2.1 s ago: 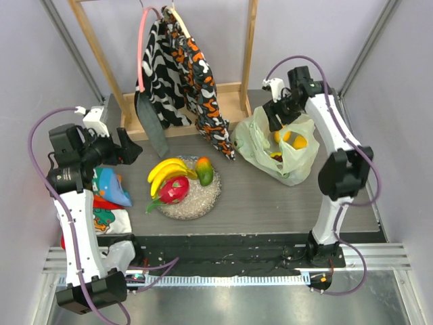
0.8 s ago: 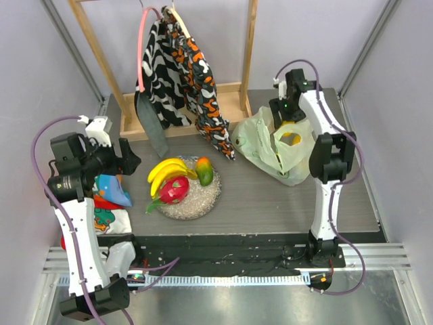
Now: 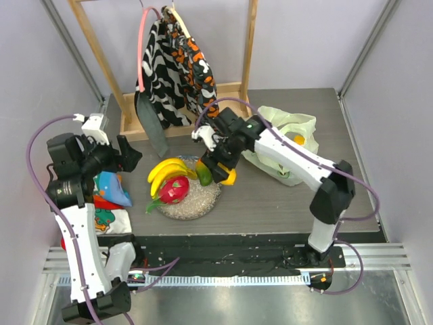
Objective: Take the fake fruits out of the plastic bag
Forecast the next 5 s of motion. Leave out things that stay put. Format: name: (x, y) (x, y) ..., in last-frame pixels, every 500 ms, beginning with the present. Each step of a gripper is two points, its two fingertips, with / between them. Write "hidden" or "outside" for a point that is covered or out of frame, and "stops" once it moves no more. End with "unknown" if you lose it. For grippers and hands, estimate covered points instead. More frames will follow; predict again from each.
pale green plastic bag: (279, 145) (279, 144) (279, 144) (279, 144) (277, 145) (276, 146) (274, 146) (272, 144) (270, 140) (271, 142) (273, 144)
yellow lemon: (226, 176) (206, 185) (216, 186) (214, 188) stops
orange: hidden hidden hidden hidden hidden hidden hidden hidden (268, 123) (270, 132) (280, 137)
robot's left gripper: (119, 151)/(141, 153) (118, 158)/(141, 162) (118, 158)/(141, 162) (118, 158)/(141, 161) (118, 158)/(141, 160) (119, 156)/(141, 157) (117, 153)/(139, 155) (111, 158)/(134, 160) (108, 161)/(130, 161) (108, 161)/(131, 161) (112, 155)/(134, 155)
robot's right gripper: (217, 179)/(224, 166) (195, 190)/(203, 177) (208, 188)/(220, 178) (206, 192)/(221, 181) (216, 175)/(233, 163) (268, 134)/(277, 130) (269, 138)/(277, 135) (257, 128)/(272, 123) (252, 124)/(267, 118) (260, 129)/(273, 123) (278, 139)/(291, 129)

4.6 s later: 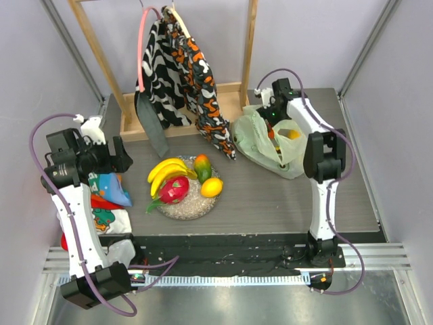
orange: (270, 132) (283, 138) (294, 145) (294, 144) (297, 144) (299, 143) (301, 142) (304, 141) (295, 139) (283, 136) (286, 138)
robot's left gripper: (109, 160)/(132, 160) (112, 154)/(134, 153) (116, 151)/(137, 149) (117, 156)/(138, 155) (118, 156)/(138, 155) (118, 156)/(138, 155) (119, 158)/(139, 156) (118, 158)/(138, 156) (118, 154)/(138, 152) (117, 149)/(137, 147) (117, 149)/(137, 147)
robot's right gripper: (263, 133)/(276, 126) (279, 140)/(292, 130) (287, 156)/(301, 146) (285, 147)/(300, 138) (284, 151)/(301, 144) (286, 150)/(303, 144) (289, 143)/(306, 136) (297, 146)/(308, 142) (290, 117)/(301, 112) (271, 134)/(280, 126) (274, 142)/(286, 134)

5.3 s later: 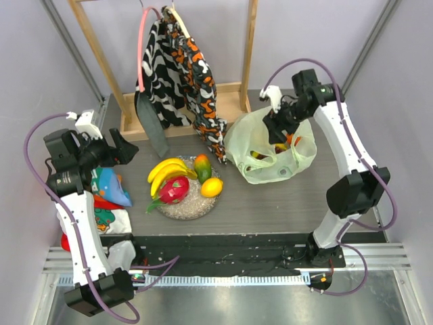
orange: (292, 140) (290, 139) (290, 137) (293, 141) (298, 140) hidden (287, 143) hidden (282, 141) (281, 141) hidden
robot's right gripper: (271, 142)/(279, 130) (277, 149)/(283, 141) (275, 145)/(282, 135) (278, 153)/(281, 148) (300, 127)/(304, 120) (304, 143)/(307, 135) (293, 137)/(299, 131) (290, 143)/(295, 140) (275, 139)/(286, 134) (273, 146)/(280, 143) (281, 141)/(290, 136)

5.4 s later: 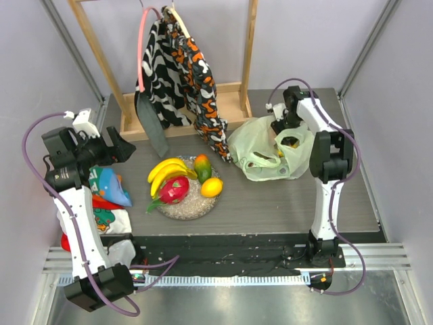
orange: hidden hidden hidden hidden (285, 143) (286, 142) (286, 136) (253, 141) (204, 195) (196, 210) (194, 206)
robot's left gripper: (114, 149)/(134, 146) (113, 147)/(133, 144) (111, 147)/(132, 145) (111, 147)/(132, 144) (112, 143)/(132, 140) (114, 142)/(133, 138) (114, 141)/(133, 138) (112, 138)/(131, 135) (111, 138)/(130, 134) (110, 140)/(132, 139) (113, 145)/(134, 144)
robot's right gripper: (284, 149)/(292, 144) (273, 139)/(285, 134) (263, 134)/(275, 129) (271, 140)/(277, 137) (280, 139)/(286, 136) (278, 145)/(290, 138) (280, 143)/(290, 137) (267, 128)/(275, 117) (203, 200)/(201, 185) (190, 214)/(187, 199) (190, 214)/(190, 194)

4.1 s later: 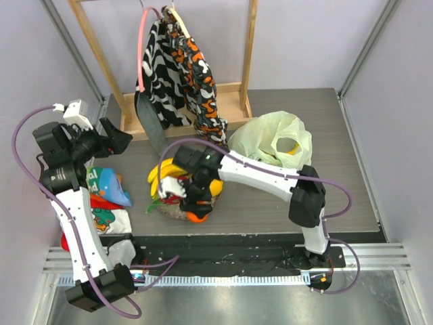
orange: (197, 213) (195, 209) (194, 205) stops
robot's left gripper: (110, 138)/(130, 135) (112, 143)/(133, 142) (114, 145)/(135, 143) (120, 145)/(139, 144) (169, 113)/(185, 127) (258, 142)/(260, 165) (267, 142)/(266, 163) (258, 155)/(258, 160) (250, 136)/(250, 136) (248, 133)/(248, 133) (240, 136)/(241, 136)
robot's right gripper: (200, 214)/(196, 200) (190, 212)/(189, 197) (193, 215)/(193, 193) (250, 141)/(260, 126) (279, 149)/(288, 143) (291, 152)/(302, 147) (297, 150)/(310, 146) (303, 142)/(317, 139) (290, 141)/(298, 135) (271, 149)/(276, 147) (262, 172)/(269, 170)

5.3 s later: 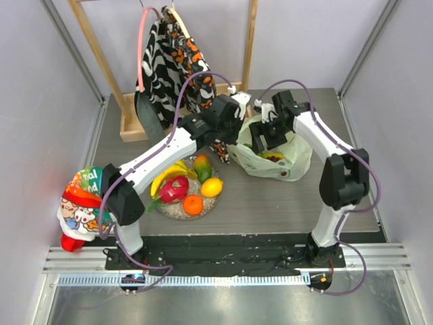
pale green plastic bag: (271, 148) (269, 148) (268, 147) (267, 145) stops
small green watermelon: (253, 151) (255, 150) (259, 144) (265, 135) (271, 127) (256, 130) (226, 155) (198, 180) (196, 179) stops
robot's left gripper: (236, 136)/(236, 136) (234, 137)/(234, 138) (235, 138)/(235, 138) (231, 131)/(231, 131) (231, 126)/(232, 126) (221, 114)/(241, 128) (159, 92)/(185, 106) (120, 123)/(146, 133) (118, 131)/(144, 140) (134, 125)/(156, 134) (214, 105)/(227, 126)
robot's right gripper: (253, 154)/(268, 149) (243, 154)/(259, 150) (248, 149)/(263, 142) (258, 139)/(271, 130) (267, 130)/(281, 120) (268, 125)/(282, 111) (228, 157)/(233, 135) (198, 189)/(199, 171) (192, 184)/(196, 166) (204, 154)/(213, 133) (274, 134)/(285, 126)

